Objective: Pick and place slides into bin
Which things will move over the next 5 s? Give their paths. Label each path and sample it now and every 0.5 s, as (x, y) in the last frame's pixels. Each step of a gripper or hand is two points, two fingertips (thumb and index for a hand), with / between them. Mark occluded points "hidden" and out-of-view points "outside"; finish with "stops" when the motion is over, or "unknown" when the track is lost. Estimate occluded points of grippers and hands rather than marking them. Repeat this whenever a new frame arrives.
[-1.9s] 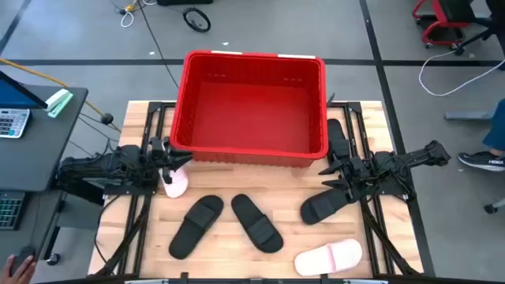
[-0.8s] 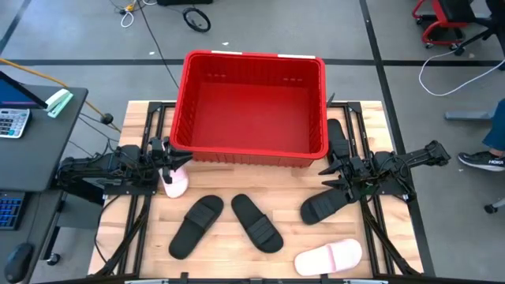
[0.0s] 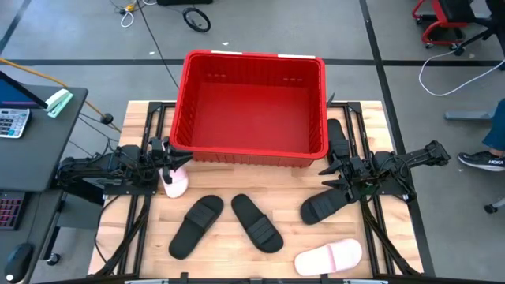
robot's left gripper: (193, 154)/(193, 157) (193, 154)/(193, 157) (193, 154)/(193, 157) (193, 154)/(193, 157) (193, 153)/(193, 157) (193, 152)/(193, 156) (168, 136)/(168, 139) (185, 143)/(185, 146) (207, 174)/(206, 178) stops
robot's right gripper: (321, 183)/(318, 175) (321, 183)/(318, 175) (321, 183)/(318, 175) (321, 183)/(318, 175) (321, 183)/(318, 175) (321, 183)/(318, 175) (321, 183)/(318, 175) (321, 183)/(318, 175) (329, 177)/(326, 167) (344, 176)/(338, 165) (306, 201)/(304, 192)

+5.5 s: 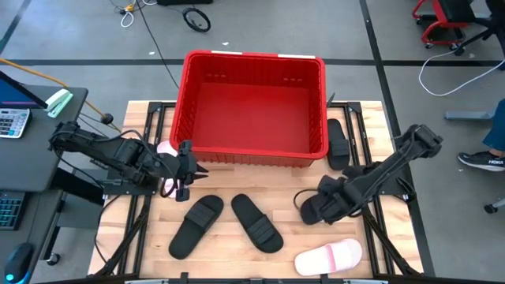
black slide sandal: (338, 144) (338, 144) (338, 144) (338, 144) (338, 144) (338, 144) (338, 146) (336, 147) (336, 154) (337, 159) (337, 159)
robot's right gripper: (335, 191)/(340, 184) (346, 173)/(350, 167) (341, 171)/(344, 164) (338, 165)/(341, 158) (336, 163)/(340, 156) (338, 162)/(339, 160) (336, 170)/(338, 166) (337, 176)/(340, 170) (332, 178)/(335, 172) (327, 181)/(330, 175) (327, 182)/(330, 176)

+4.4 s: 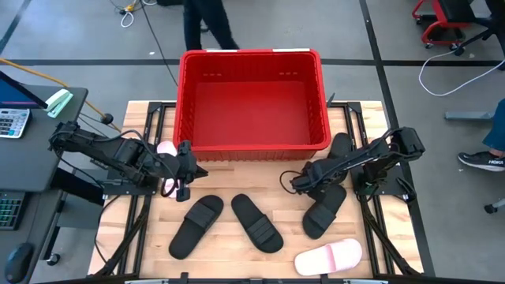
black slide sandal: (337, 159) (337, 159) (337, 159) (337, 157) (337, 155) (336, 156) (332, 161) (316, 181) (298, 205) (271, 216) (254, 221)
robot's right gripper: (327, 179)/(330, 173) (327, 184)/(330, 178) (328, 181)/(331, 175) (330, 180)/(334, 175) (330, 180)/(334, 175) (330, 179)/(333, 176) (324, 181)/(324, 181) (308, 199)/(309, 198) (295, 228)/(295, 227) (286, 241)/(286, 240) (275, 259)/(275, 258)

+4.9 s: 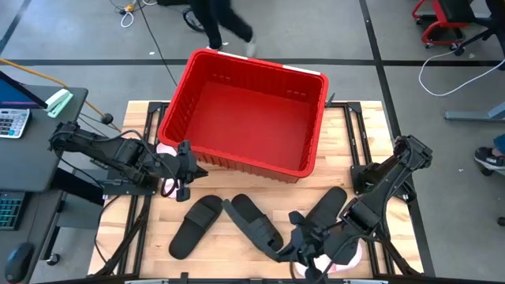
black slide sandal: (252, 230) (262, 185) (271, 139) (280, 104) (290, 114) (297, 118) stops
robot's left gripper: (208, 173)/(208, 175) (208, 173)/(208, 175) (208, 173)/(208, 175) (208, 173)/(208, 175) (209, 173)/(209, 175) (211, 173)/(211, 175) (212, 173)/(213, 175) (216, 169)/(216, 171) (198, 187)/(198, 194) (191, 219)/(192, 227) (192, 221)/(194, 228)
robot's right gripper: (276, 260)/(276, 259) (266, 230)/(266, 228) (277, 134)/(278, 133) (277, 123)/(278, 122) (283, 128)/(284, 128) (293, 131)/(294, 131) (294, 130)/(297, 125) (296, 124)/(300, 118) (280, 136)/(282, 128) (271, 165)/(272, 157) (270, 167)/(271, 159)

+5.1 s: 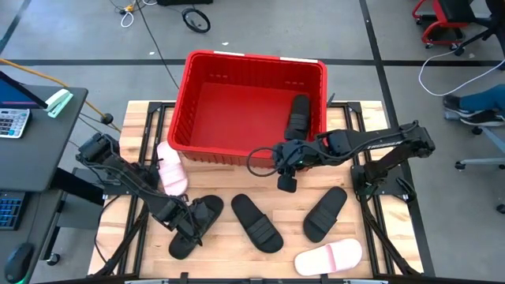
black slide sandal: (196, 226) (196, 226) (196, 226) (196, 226) (197, 226) (198, 222) (202, 231) (212, 234) (219, 211) (213, 138) (212, 90)
robot's left gripper: (192, 222)/(194, 228) (195, 223)/(196, 229) (201, 216)/(202, 224) (199, 219)/(198, 228) (201, 213)/(201, 223) (199, 209)/(201, 217) (205, 220)/(205, 221) (216, 220)/(216, 221) (224, 198)/(224, 199) (217, 119)/(218, 120) (214, 67)/(214, 67)
robot's right gripper: (270, 167)/(271, 159) (270, 167)/(271, 159) (270, 167)/(271, 159) (270, 167)/(271, 159) (270, 167)/(271, 159) (270, 167)/(271, 159) (270, 168)/(270, 160) (272, 217)/(267, 209) (265, 196)/(262, 188) (264, 175)/(264, 167) (264, 168)/(264, 160)

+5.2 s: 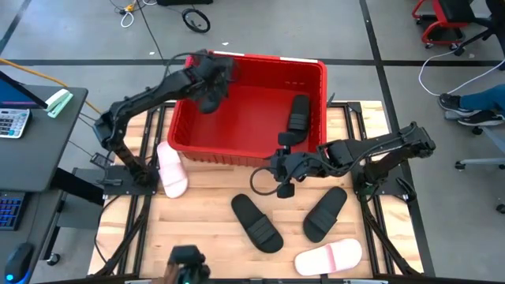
black slide sandal: (215, 85) (209, 95) (210, 104) stops
hand on the left: (178, 278)/(173, 263) (171, 275)/(166, 258) (167, 274)/(162, 257) (167, 275)/(163, 258) outside outside outside outside outside outside outside
robot's left gripper: (214, 70)/(214, 71) (203, 87)/(203, 87) (204, 91)/(207, 97) (206, 84)/(212, 95) (214, 107)/(220, 118) (224, 165)/(227, 177) (232, 201)/(233, 212) (238, 201)/(238, 211) (238, 201)/(237, 211) (236, 204)/(236, 214) (235, 208)/(235, 217)
robot's right gripper: (264, 167)/(264, 160) (263, 167)/(264, 160) (264, 179)/(264, 172) (269, 212)/(268, 206) (278, 213)/(281, 209) (322, 219)/(325, 216) (322, 224)/(327, 220) (333, 220)/(340, 213) (328, 211)/(334, 205) (324, 216)/(329, 212) (321, 217)/(321, 217)

